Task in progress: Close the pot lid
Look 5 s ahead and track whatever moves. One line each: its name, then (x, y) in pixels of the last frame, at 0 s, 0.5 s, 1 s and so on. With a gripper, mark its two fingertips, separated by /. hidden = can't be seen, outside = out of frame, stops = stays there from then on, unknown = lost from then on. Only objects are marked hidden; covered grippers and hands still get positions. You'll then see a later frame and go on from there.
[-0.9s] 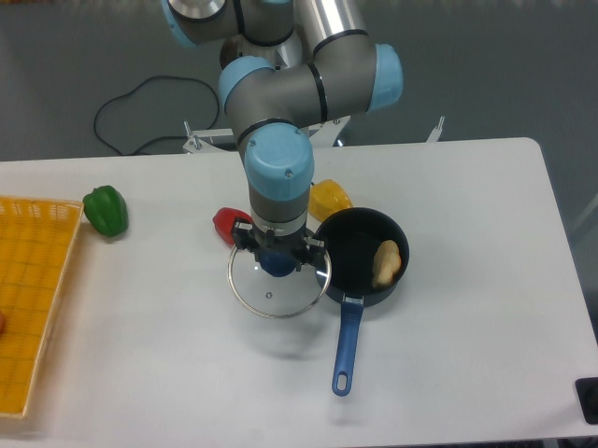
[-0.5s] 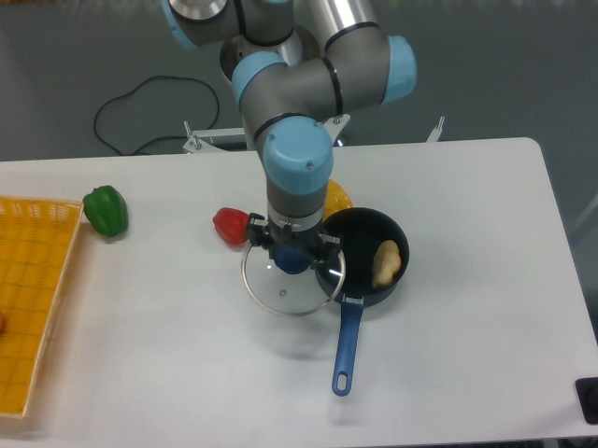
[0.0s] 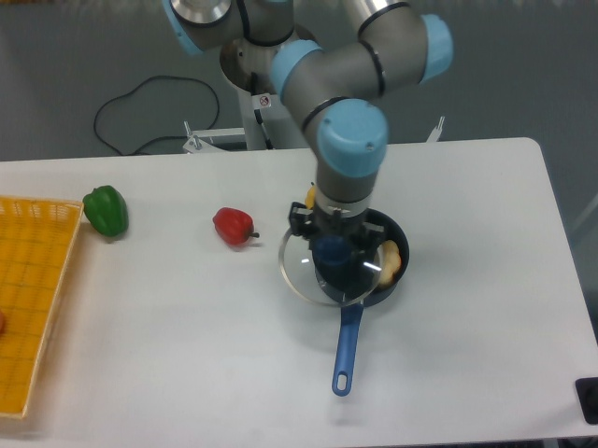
glass lid with blue knob: (331, 264) (358, 259) (372, 257) (369, 259) (366, 258) (363, 254) stops
gripper: (348, 254)/(317, 247) (382, 247)/(351, 239) (394, 248)/(363, 240) (386, 250)/(357, 241) (386, 252)/(357, 243) (381, 245)/(353, 236) stops

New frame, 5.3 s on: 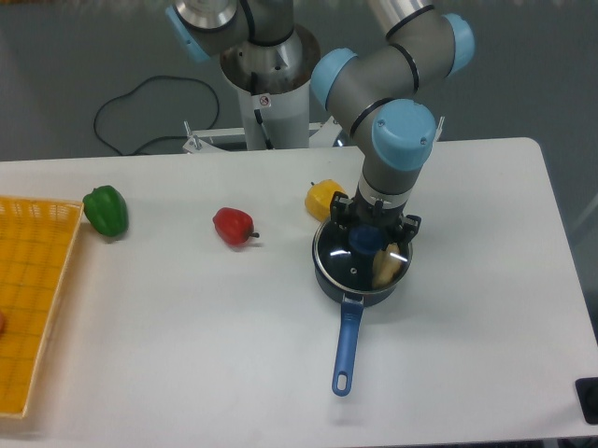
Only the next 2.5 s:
gripper: (380, 245)/(352, 236) (380, 248)/(352, 238) (385, 249)/(349, 237) (390, 247)/(353, 235) (400, 243)/(351, 228) (422, 211)/(370, 194)

